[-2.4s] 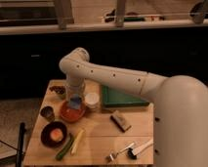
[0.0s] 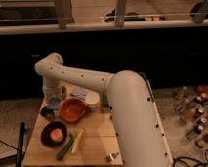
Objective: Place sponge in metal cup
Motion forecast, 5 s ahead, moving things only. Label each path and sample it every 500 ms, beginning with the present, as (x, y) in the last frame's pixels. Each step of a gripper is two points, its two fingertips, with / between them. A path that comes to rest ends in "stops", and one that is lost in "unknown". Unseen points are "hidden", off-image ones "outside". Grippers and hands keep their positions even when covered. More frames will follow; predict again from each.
blue sponge: (53, 103) (50, 104) (47, 105) (45, 106) (43, 108) (47, 108) stops
robot's right gripper: (54, 103)/(52, 104) (50, 105)/(49, 105) (47, 106)/(45, 106) (49, 106)/(38, 110) (54, 105)/(30, 113) (55, 105)/(31, 113) stops

